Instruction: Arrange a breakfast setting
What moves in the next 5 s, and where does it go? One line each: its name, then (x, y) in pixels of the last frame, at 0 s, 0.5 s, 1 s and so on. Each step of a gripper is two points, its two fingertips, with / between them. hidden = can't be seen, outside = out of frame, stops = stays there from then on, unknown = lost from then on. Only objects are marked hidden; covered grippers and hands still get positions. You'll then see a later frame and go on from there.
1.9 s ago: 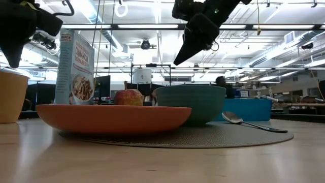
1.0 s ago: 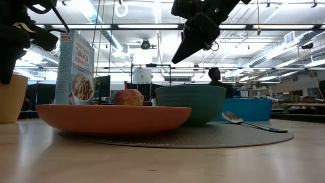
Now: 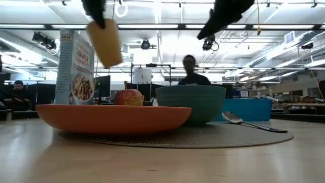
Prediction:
orange cup: (106, 43) (155, 55) (172, 77) (166, 86) (163, 93) (160, 98) (159, 101) stops
robot's left gripper: (105, 30)/(105, 29) (152, 45)/(152, 44) (166, 69)/(166, 69) (158, 77)/(158, 77) (156, 82)/(156, 82) (152, 89)/(151, 89) (153, 90)/(150, 89) (149, 73)/(145, 72) (139, 8)/(134, 2) (135, 1)/outside (135, 2)/outside
robot's right gripper: (199, 37)/(198, 39) (224, 46)/(222, 48) (234, 50)/(232, 53) (227, 44)/(225, 47) (210, 46)/(209, 49) (205, 51)/(204, 53) (202, 52)/(201, 55) (193, 56)/(192, 58) (156, 71)/(158, 72) (161, 84)/(161, 83) (159, 88)/(159, 88)

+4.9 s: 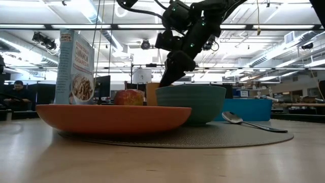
orange cup: (159, 102) (162, 102) (185, 103) (189, 103) (193, 103) (198, 102) (210, 101) (206, 99) (200, 100) (199, 102) (199, 103)
red apple: (128, 104) (128, 104) (140, 105) (124, 105) (109, 106) (97, 107) stops
orange plate: (113, 119) (113, 119) (122, 118) (118, 118) (114, 118) stops
green bowl: (191, 104) (191, 104) (198, 104) (194, 104) (190, 104) (187, 104) stops
metal spoon: (250, 123) (250, 123) (257, 123) (252, 123) (247, 123) (243, 123) (247, 123) stops
round grey placemat: (176, 134) (176, 134) (185, 132) (180, 132) (175, 133) (172, 133) stops
blue plastic bin: (236, 110) (236, 110) (236, 110) (242, 110) (247, 110) (251, 110) stops
robot's left gripper: (135, 2)/outside (135, 1)/outside (134, 2)/outside (134, 2)/outside outside outside outside outside outside outside (105, 35)/(100, 26)
robot's right gripper: (159, 88)/(159, 88) (160, 87)/(159, 87) (182, 90)/(182, 90) (208, 85)/(208, 85) (203, 87)/(203, 87) (189, 88)/(190, 88) (209, 87)/(209, 87) (199, 82)/(199, 83) (194, 90)/(194, 90) (192, 78)/(193, 79) (203, 56)/(202, 57)

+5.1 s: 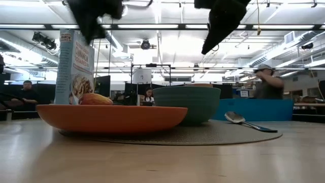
red apple: (96, 107) (96, 107) (96, 107) (96, 107) (96, 107) (101, 98) (111, 84) (125, 84) (132, 96) (132, 100) (133, 102)
robot's left gripper: (87, 46)/(83, 39) (61, 99)/(60, 99) (66, 106)/(65, 107) (69, 108)/(67, 110) (74, 108)/(72, 111) (75, 108)/(74, 108) (101, 60)/(101, 59) (116, 73)/(116, 72) (118, 86)/(118, 86) (121, 87)/(121, 87) (124, 87)/(124, 86)
robot's right gripper: (204, 54)/(203, 54) (206, 46)/(205, 47) (209, 48)/(209, 48) (213, 47)/(212, 47) (210, 47)/(210, 47) (208, 47)/(208, 48) (208, 43)/(207, 44) (232, 55)/(228, 57) (242, 65)/(238, 67) (239, 82)/(234, 81) (237, 81)/(231, 81)

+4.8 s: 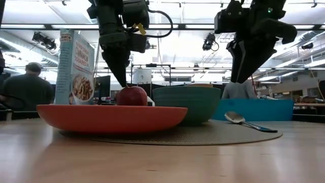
robot's left gripper: (124, 87)/(124, 86) (126, 87)/(125, 85) (124, 85)/(123, 82) (121, 69)/(119, 66) (108, 73)/(105, 69) (61, 7)/outside outside outside outside outside outside
robot's right gripper: (240, 82)/(234, 82) (238, 91)/(231, 88) (230, 100)/(225, 97) (223, 96)/(218, 95) (239, 95)/(249, 97) (213, 39)/(220, 47) (193, 28)/(197, 34) (187, 29)/(190, 34) (187, 31)/(189, 36) (187, 32)/(189, 36) (187, 36)/(188, 40)

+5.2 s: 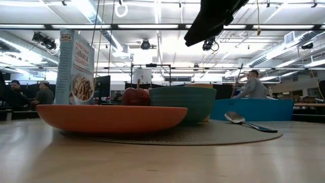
bagel half: hidden hidden hidden hidden (57, 14) (97, 68) (108, 104) hidden hidden hidden hidden
robot's left gripper: outside outside outside outside outside (98, 62)/(97, 59) (105, 99)/(104, 97) (111, 91)/(105, 85) (87, 34)/(84, 26) (51, 40)/(61, 38) (49, 59)/(66, 60)
robot's right gripper: (186, 41)/(187, 46) (185, 44)/(186, 48) (185, 44)/(186, 48) (182, 37)/(183, 43) (196, 31)/(195, 35) (212, 26)/(208, 36) (203, 24)/(201, 35) (191, 5)/(190, 17) outside/(180, 6) (179, 25)/(183, 27) (199, 53)/(198, 52)

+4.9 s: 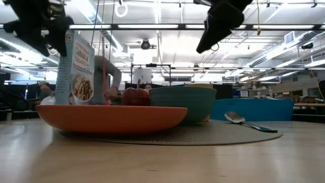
light blue cereal box: (75, 75) (75, 75) (76, 75) (82, 75) (97, 50) hidden hidden hidden hidden hidden hidden
robot's left gripper: (49, 56)/(65, 57) (52, 64)/(70, 63) (58, 69)/(76, 70) (75, 67)/(82, 67) (89, 39)/(90, 39) outside outside outside outside outside outside
robot's right gripper: (198, 52)/(197, 51) (197, 53)/(196, 52) (195, 50)/(194, 51) (184, 41)/(184, 43) (169, 29)/(173, 31) outside outside outside outside outside outside

